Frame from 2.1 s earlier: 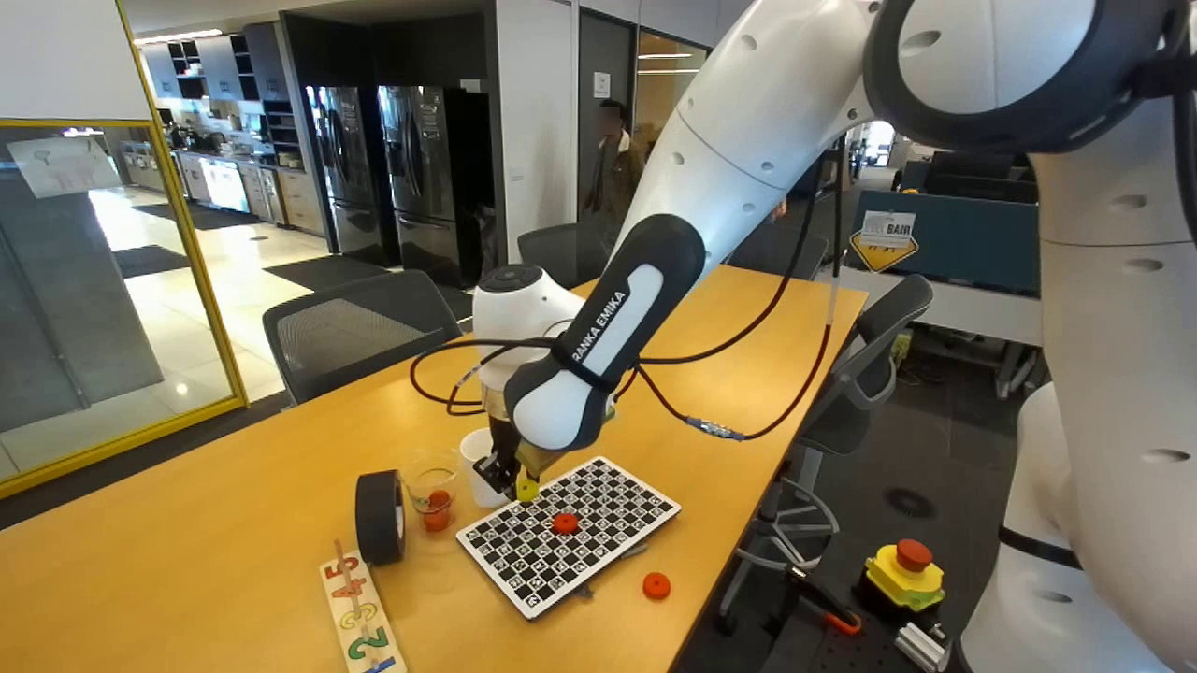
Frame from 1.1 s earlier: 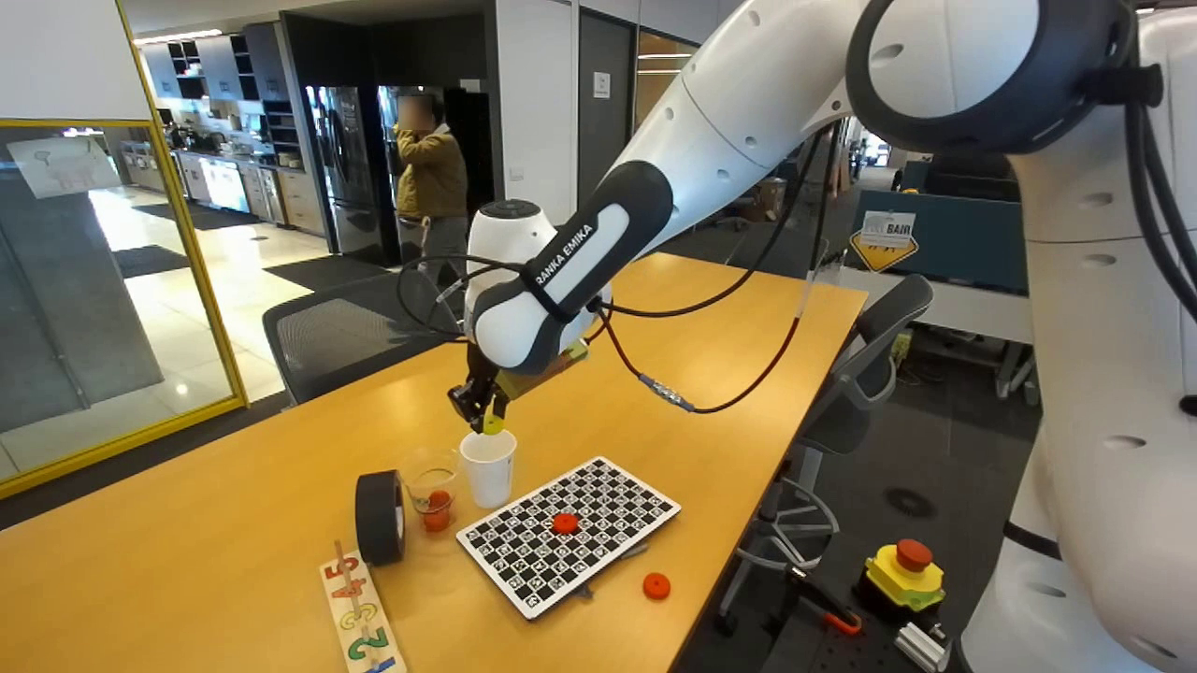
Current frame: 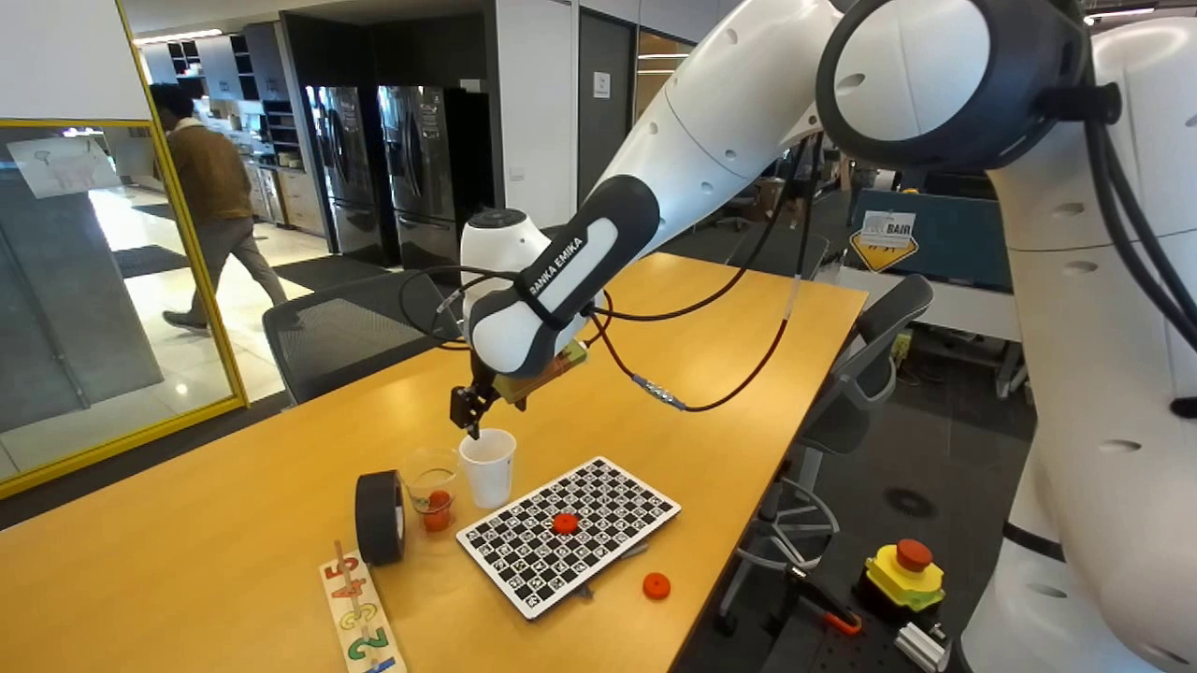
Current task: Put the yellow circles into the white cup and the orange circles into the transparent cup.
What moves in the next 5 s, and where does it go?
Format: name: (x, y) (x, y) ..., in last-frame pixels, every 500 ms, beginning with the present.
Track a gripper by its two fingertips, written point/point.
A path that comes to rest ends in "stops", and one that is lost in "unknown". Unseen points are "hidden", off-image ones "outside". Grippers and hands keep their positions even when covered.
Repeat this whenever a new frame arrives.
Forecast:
orange circle: (565, 523) (565, 523) (565, 523) (565, 523) (565, 523) (565, 523) (565, 523) (564, 523) (555, 508) (521, 482) (470, 455)
gripper: (518, 408)/(476, 435) (552, 439)/(507, 468) (581, 486)/(534, 516) (596, 502)/(549, 528) (593, 506)/(547, 529) (589, 504)/(544, 527) (589, 504)/(544, 527) (579, 514)/(552, 528) (574, 513)/(554, 525) (532, 473)/(512, 487) (475, 444)/(453, 458)

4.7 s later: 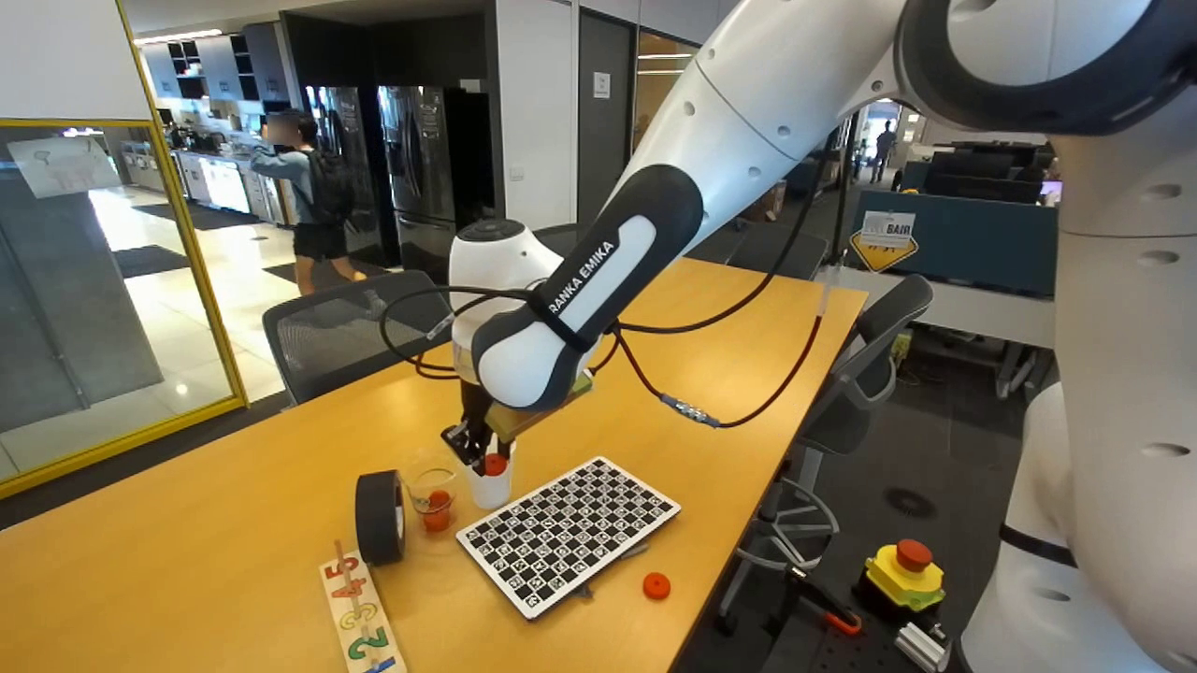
orange circle: (492, 464) (452, 448) (436, 445) (435, 492) (433, 503) stops
gripper: (502, 456)/(481, 470) (460, 439)/(438, 453) (443, 438)/(422, 451) (447, 437)/(418, 455) (462, 432)/(416, 460) (515, 456)/(469, 488) (591, 495)/(545, 529) (636, 526)/(587, 558) (665, 537)/(615, 564) (676, 557)/(623, 580) (678, 572)/(625, 593)

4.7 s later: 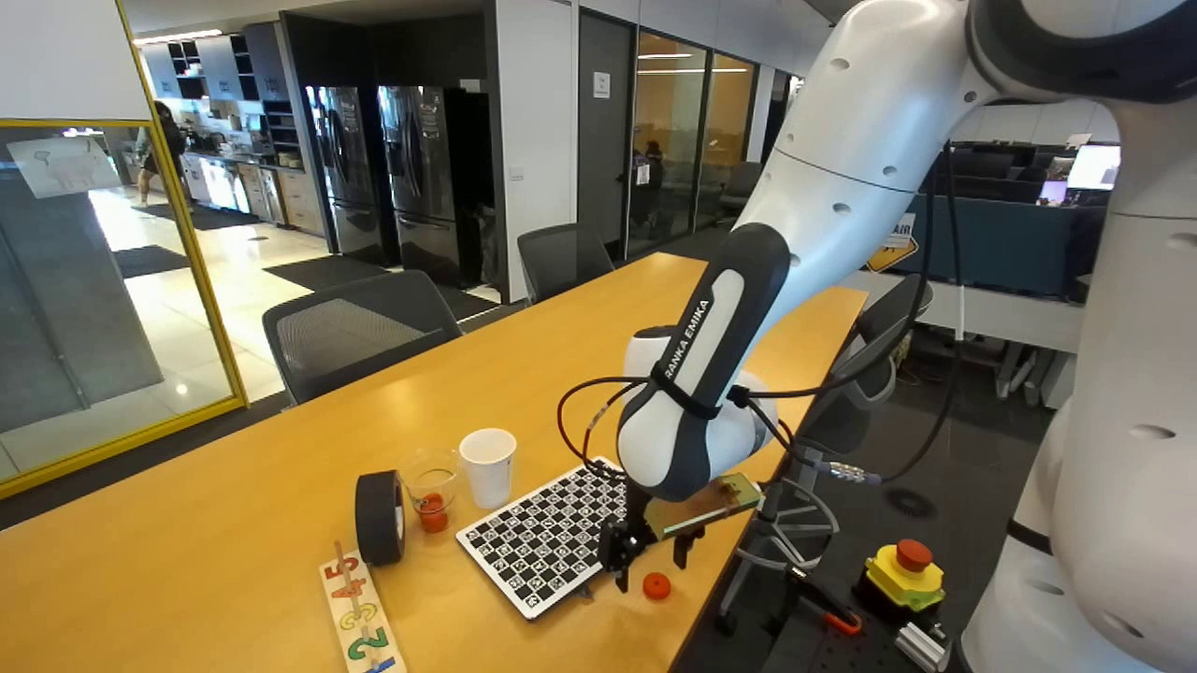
orange circle: (656, 585) (656, 585) (656, 585) (656, 585) (655, 579) (628, 530) (577, 471) (512, 456) (462, 446) (440, 448) (437, 479)
gripper: (676, 564)/(624, 587) (679, 572)/(626, 593) (682, 572)/(629, 590) (675, 578)/(635, 591) (661, 578)/(637, 585) (653, 530)/(630, 539) (579, 457)/(556, 466) (506, 443)/(483, 453) (470, 436)/(448, 448) (447, 440)/(427, 453) (448, 442)/(418, 461)

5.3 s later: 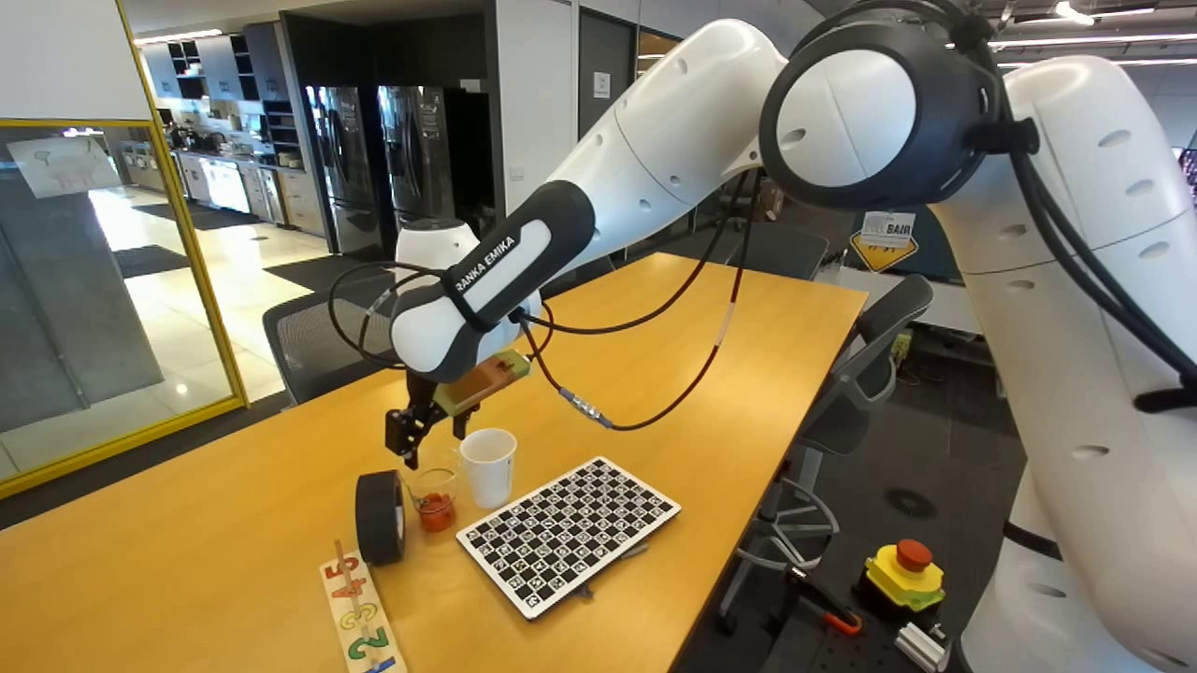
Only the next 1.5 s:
gripper: (458, 437)/(415, 464) (506, 402)/(463, 432) (591, 368)/(551, 397) (696, 363)/(658, 391)

